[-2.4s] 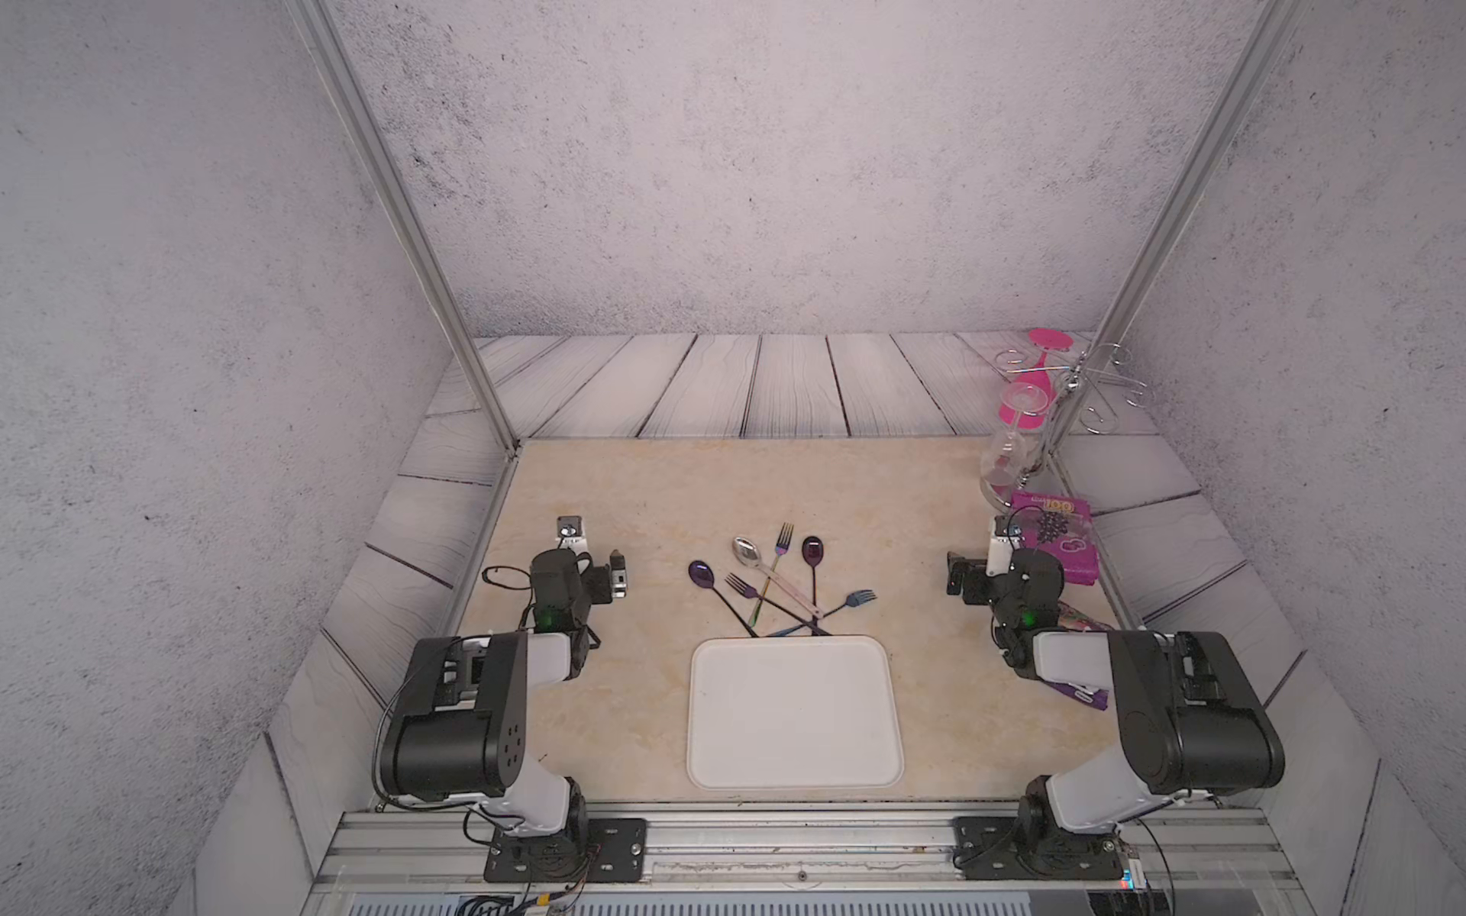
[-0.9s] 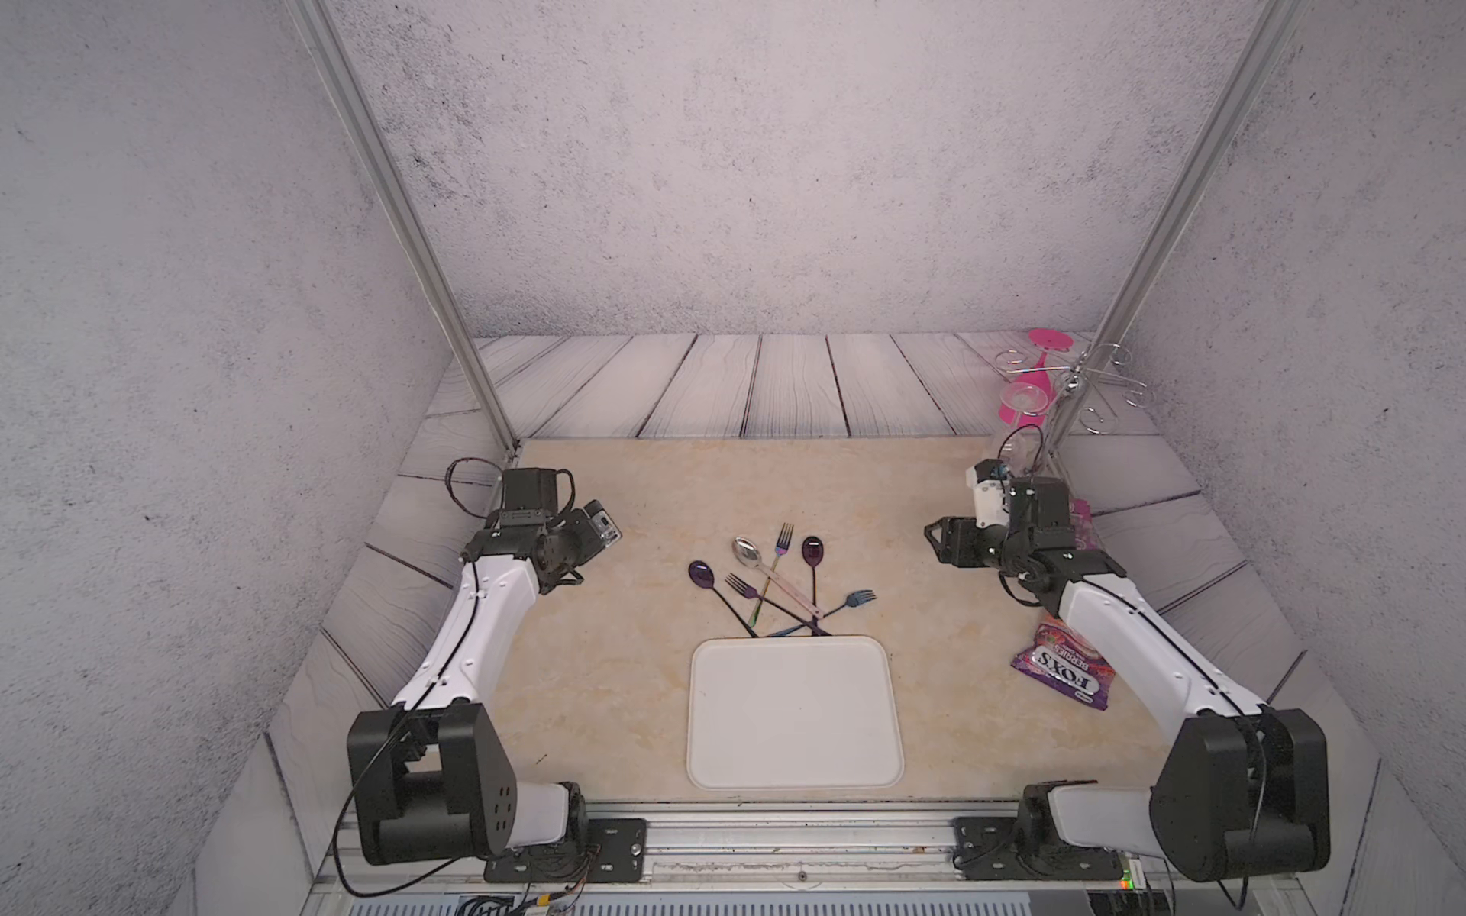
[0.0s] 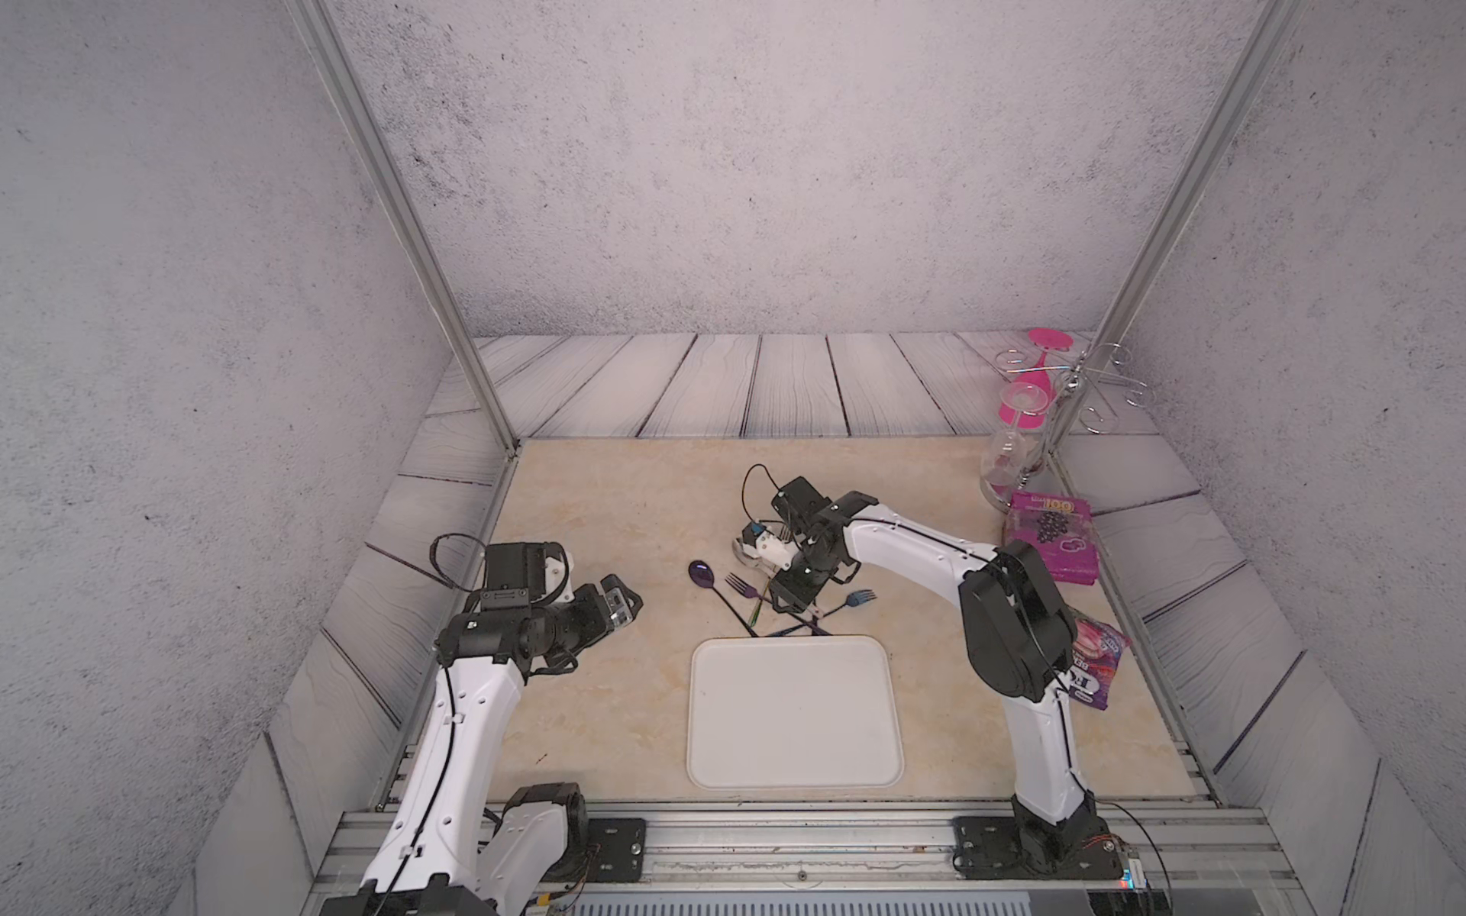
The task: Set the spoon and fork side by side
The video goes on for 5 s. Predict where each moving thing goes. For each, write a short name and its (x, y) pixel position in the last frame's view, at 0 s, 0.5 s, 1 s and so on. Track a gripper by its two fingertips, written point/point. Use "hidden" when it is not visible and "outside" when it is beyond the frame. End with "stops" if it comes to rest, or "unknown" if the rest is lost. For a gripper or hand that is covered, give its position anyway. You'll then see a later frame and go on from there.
purple fork: (777, 605) (777, 605) (777, 604) (780, 601) (786, 597) (759, 678) (725, 714) stops
robot's left gripper: (591, 635)/(639, 601) (590, 636)/(640, 604) (590, 636)/(640, 605) (590, 636)/(639, 605) (575, 636)/(628, 605) (554, 633)/(610, 603) stops
robot's right gripper: (777, 608)/(791, 589) (764, 603)/(775, 587) (762, 604)/(770, 592) (766, 597)/(766, 597) (772, 562)/(772, 562) (752, 682)/(752, 682) (723, 685)/(723, 685) stops

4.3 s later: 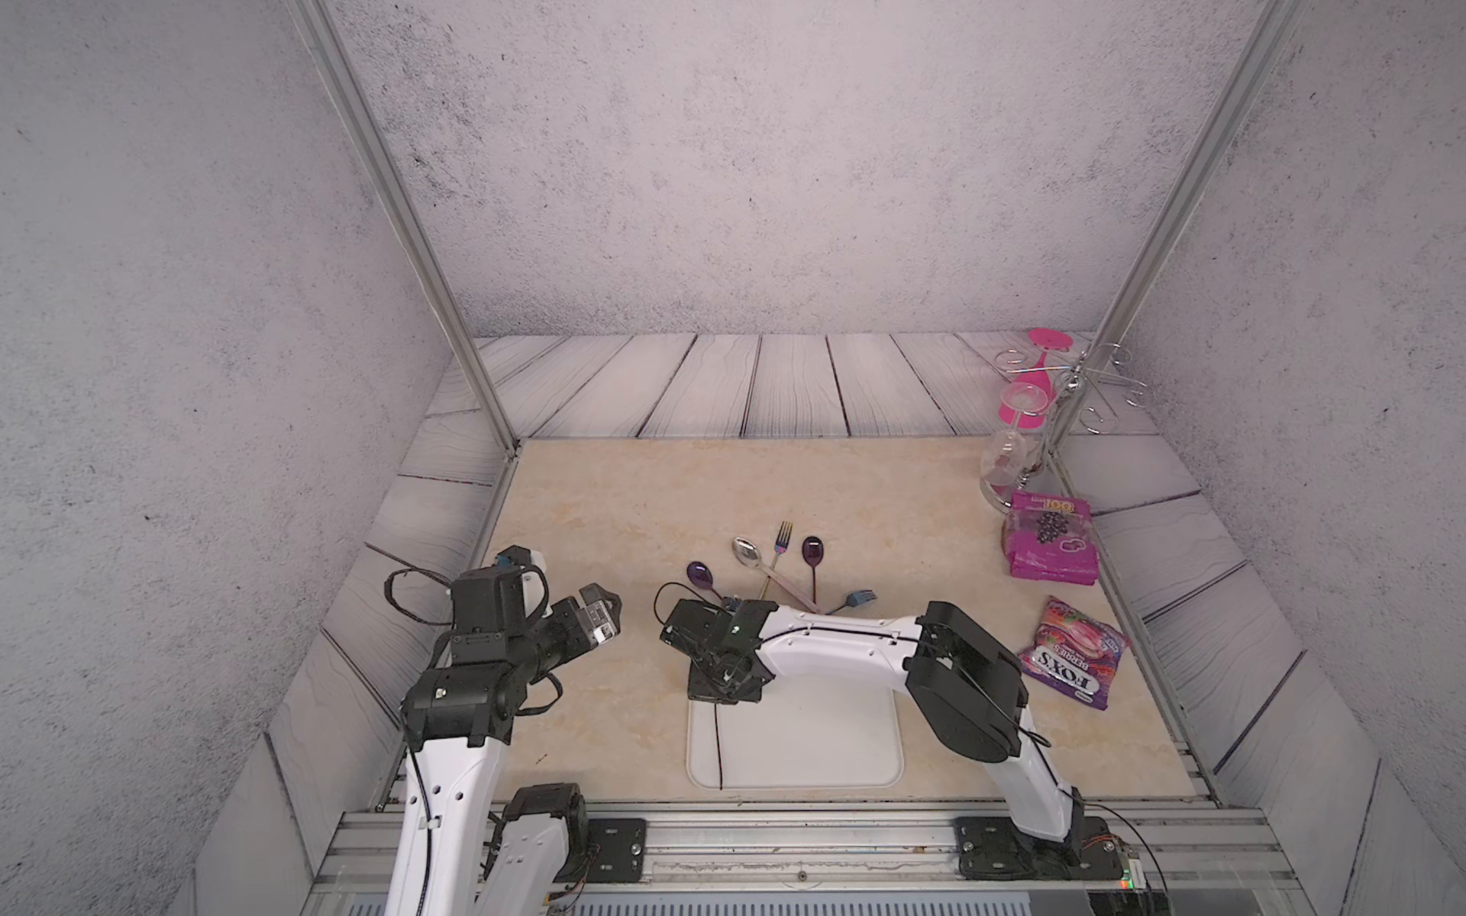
robot's right gripper: (715, 690)/(715, 690) (714, 692)/(718, 693) (720, 692)/(730, 694) (730, 695)/(731, 695) (715, 691)/(715, 691) (708, 691)/(708, 691) (708, 688)/(717, 692) (714, 658)/(742, 655) (740, 599)/(763, 580) (719, 599)/(735, 582) (717, 597)/(726, 588)

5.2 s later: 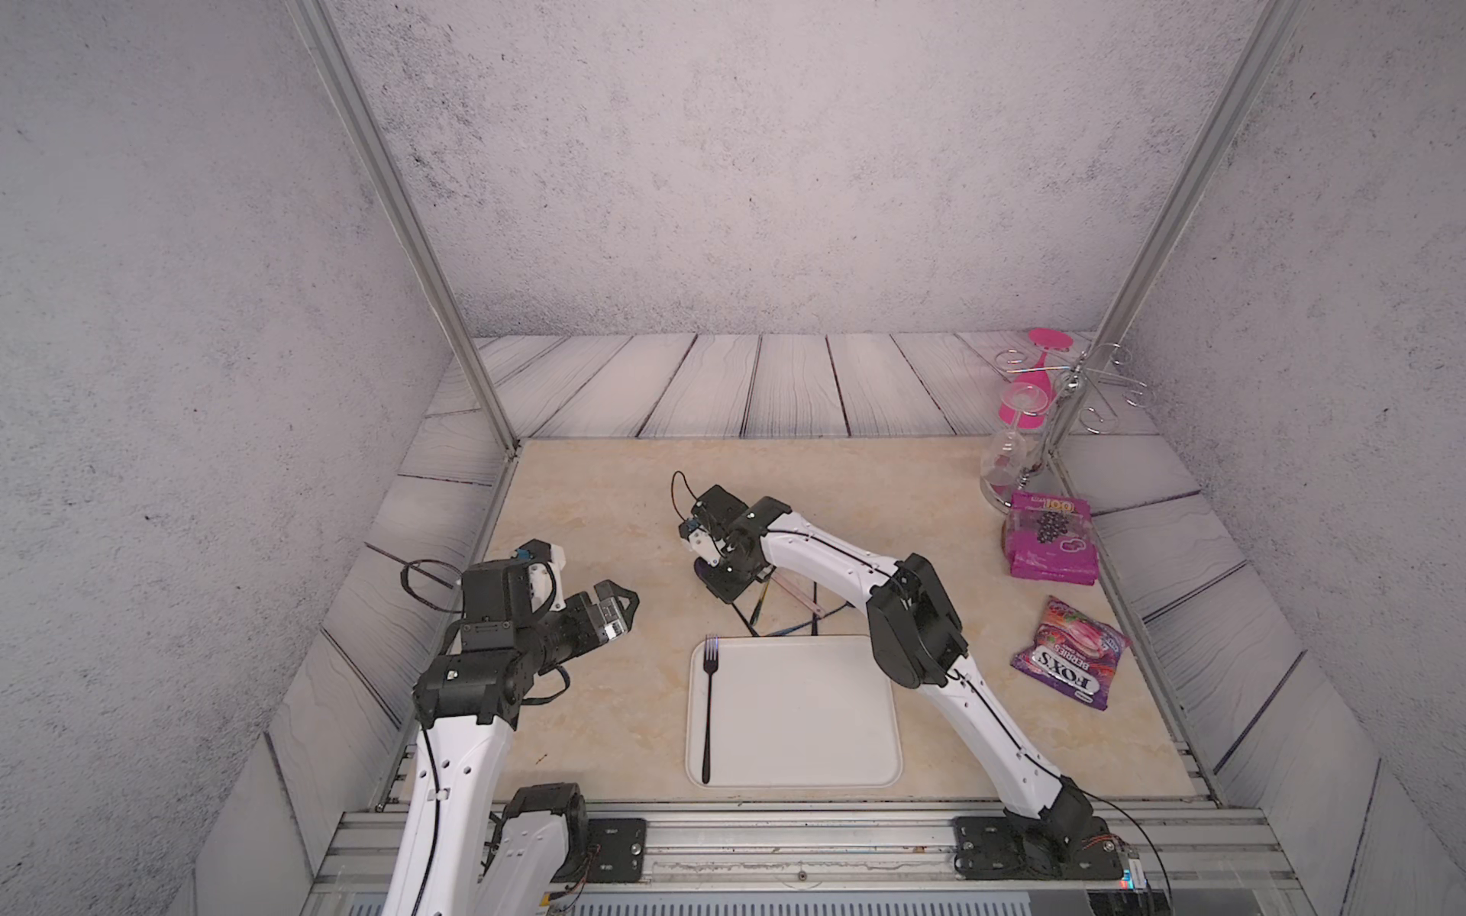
dark purple spoon: (722, 595) (724, 586) (742, 545) (740, 606) (739, 667) (735, 703) stops
iridescent fork: (772, 572) hidden (797, 550) stops
robot's right gripper: (719, 593)/(722, 589) (712, 573)/(712, 573) (735, 531)/(735, 531) (764, 672)/(764, 672) (745, 678)/(745, 678) (736, 681)/(736, 681) (734, 682)/(734, 682) (735, 688)/(736, 688) (729, 691)/(741, 691) (727, 659)/(765, 651) (789, 567)/(816, 553)

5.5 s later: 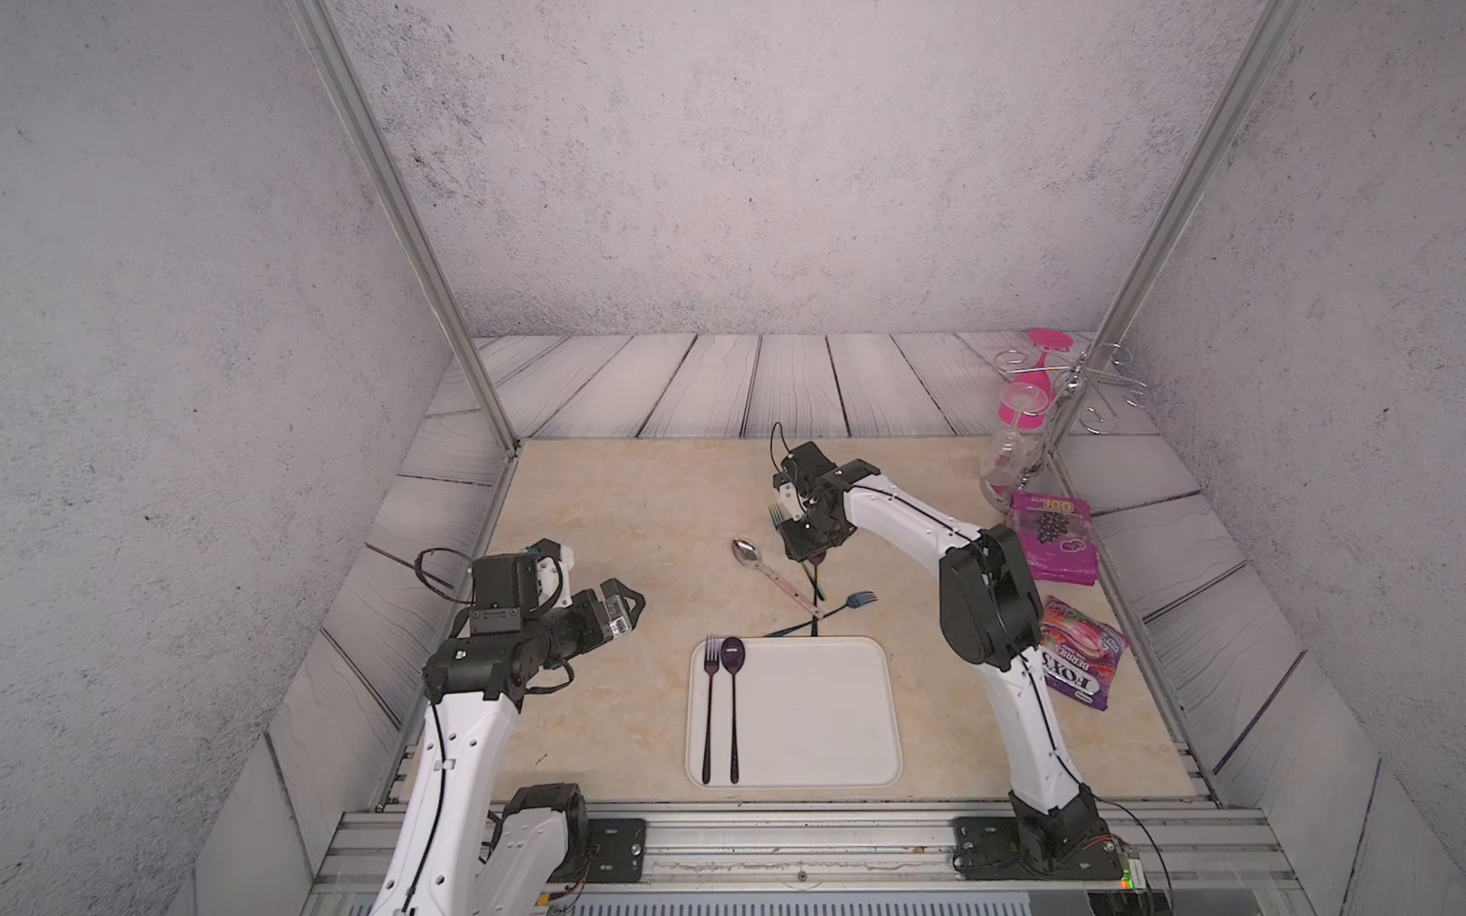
blue fork: (825, 614) (825, 614) (825, 614) (825, 613) (827, 609) (839, 595) (864, 576) (903, 568) (943, 579) (928, 593) (916, 600)
robot's right gripper: (788, 555)/(806, 546) (832, 583)/(854, 588) (829, 599)/(848, 608) (831, 604)/(846, 613) (833, 600)/(839, 606) (846, 588)/(846, 588) (879, 563)/(879, 563) (913, 542)/(913, 542) (950, 549)/(950, 549) (929, 576)/(929, 576) (904, 581)/(911, 578)

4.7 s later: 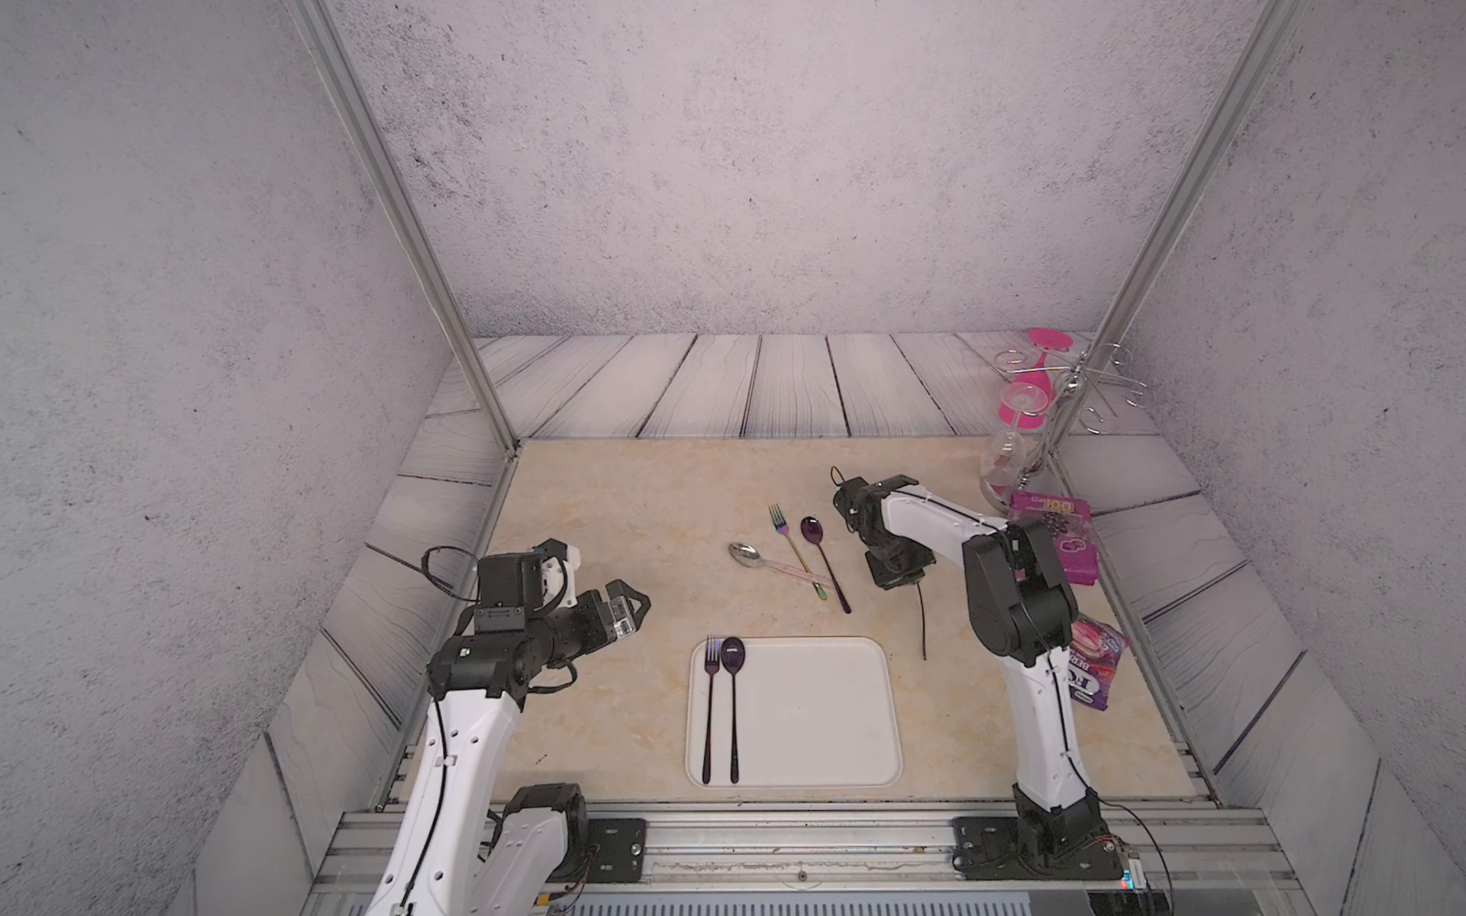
blue fork: (919, 598) (914, 602) (914, 602) (914, 602) (916, 602) (875, 614) (786, 696) (772, 703) stops
robot's right gripper: (915, 580)/(917, 579) (898, 583)/(911, 579) (904, 598)/(924, 598) (905, 599)/(921, 600) (914, 597)/(914, 597) (873, 609)/(873, 609) (784, 684)/(784, 684) (770, 693)/(770, 693) (770, 697)/(771, 697) (760, 694)/(779, 696) (799, 607)/(830, 595)

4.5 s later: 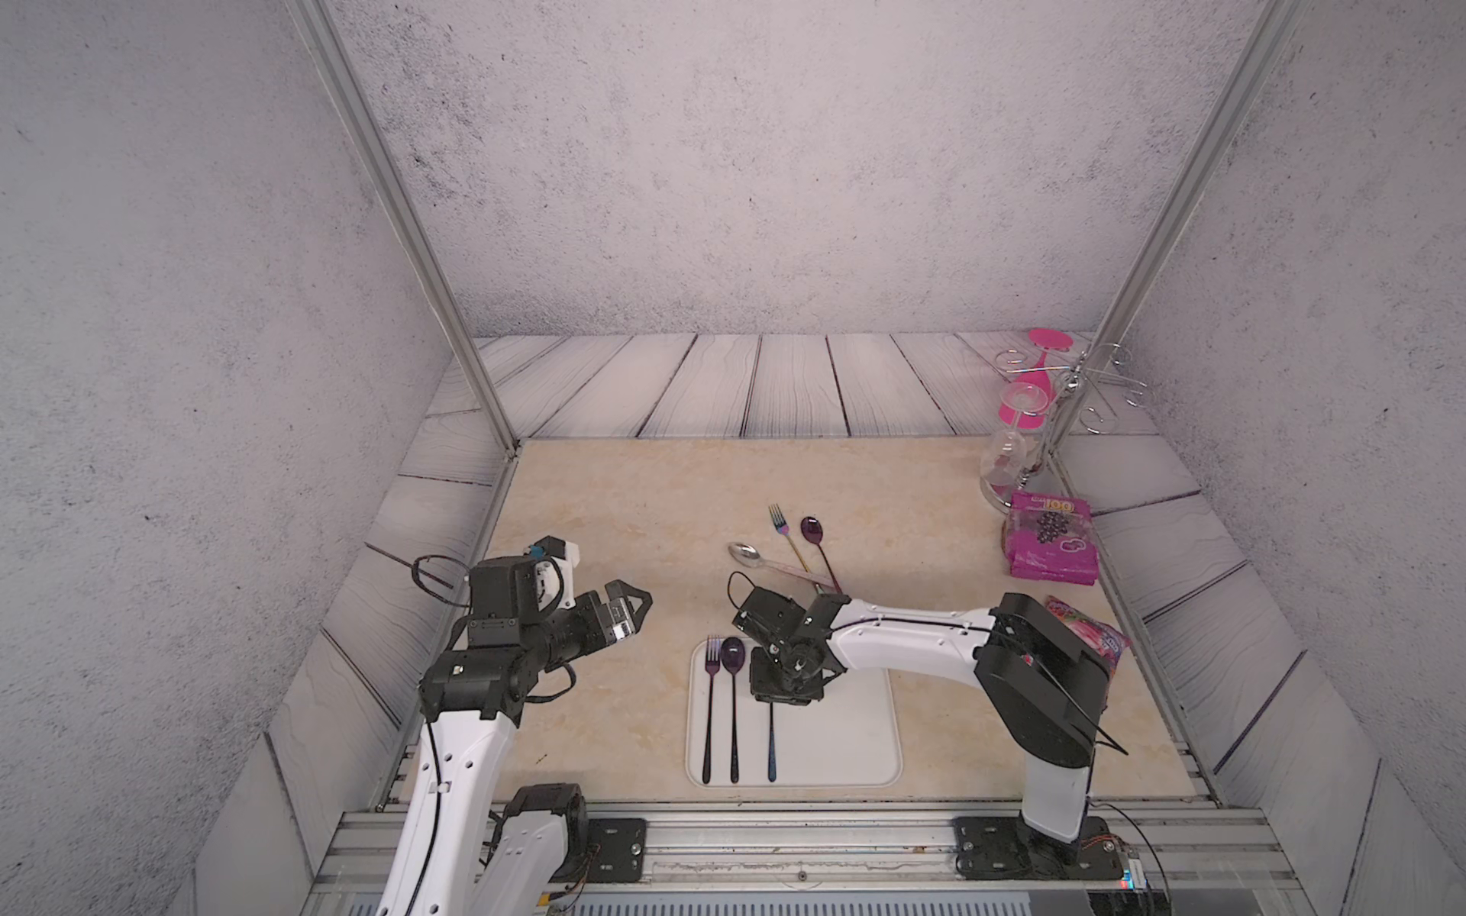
pink-handled silver spoon: (774, 566) (774, 566) (775, 565) (777, 564) (778, 564) (786, 544) (806, 566) (822, 643) (811, 670) (799, 698) (797, 705)
robot's left gripper: (600, 620)/(649, 598) (623, 626)/(672, 606) (638, 626)/(690, 611) (626, 629)/(680, 614) (621, 628)/(676, 612) stops
robot's right gripper: (760, 694)/(779, 696) (799, 607)/(830, 595) (801, 572)/(818, 557) (778, 569)/(791, 556) (776, 569)/(785, 558) (783, 563)/(785, 560) (807, 520)/(810, 518) (821, 672)/(824, 671) (805, 692)/(808, 692) stops

